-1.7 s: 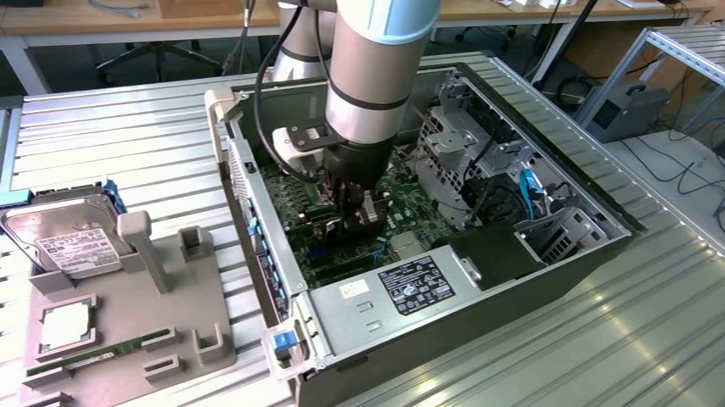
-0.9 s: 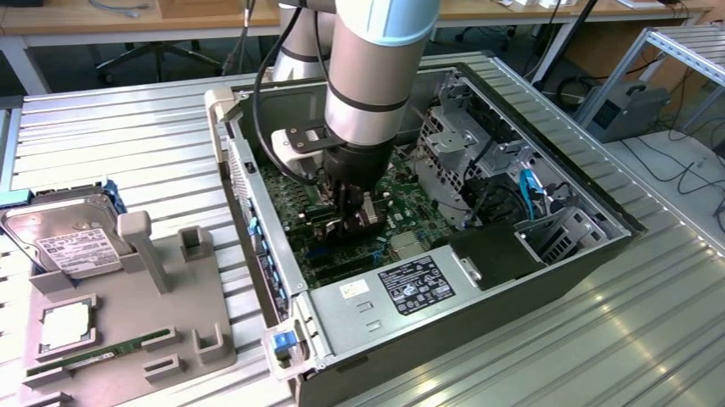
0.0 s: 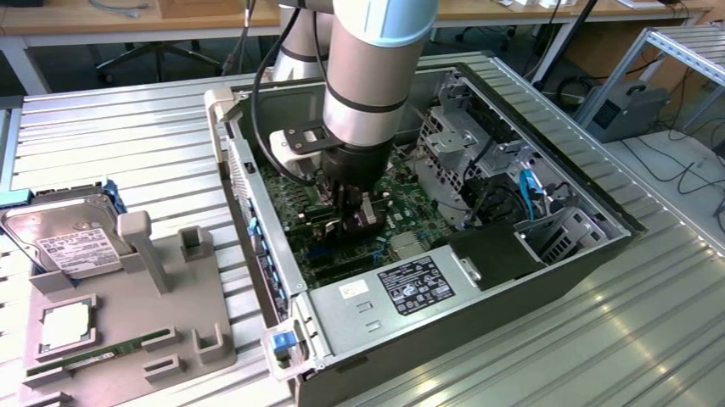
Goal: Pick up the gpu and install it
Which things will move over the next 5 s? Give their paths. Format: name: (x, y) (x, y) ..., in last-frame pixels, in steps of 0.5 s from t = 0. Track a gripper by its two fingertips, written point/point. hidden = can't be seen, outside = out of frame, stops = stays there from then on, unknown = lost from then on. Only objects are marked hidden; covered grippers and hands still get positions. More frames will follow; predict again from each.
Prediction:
robot gripper: (351, 228)/(349, 222) (353, 232)/(347, 217) (354, 229)/(346, 210) (356, 217)/(347, 197) (360, 198)/(350, 178) (364, 186)/(354, 166) (368, 185)/(358, 164) (372, 183)/(361, 163) (372, 183)/(361, 163) (368, 178)/(363, 166) (366, 174)/(364, 168)

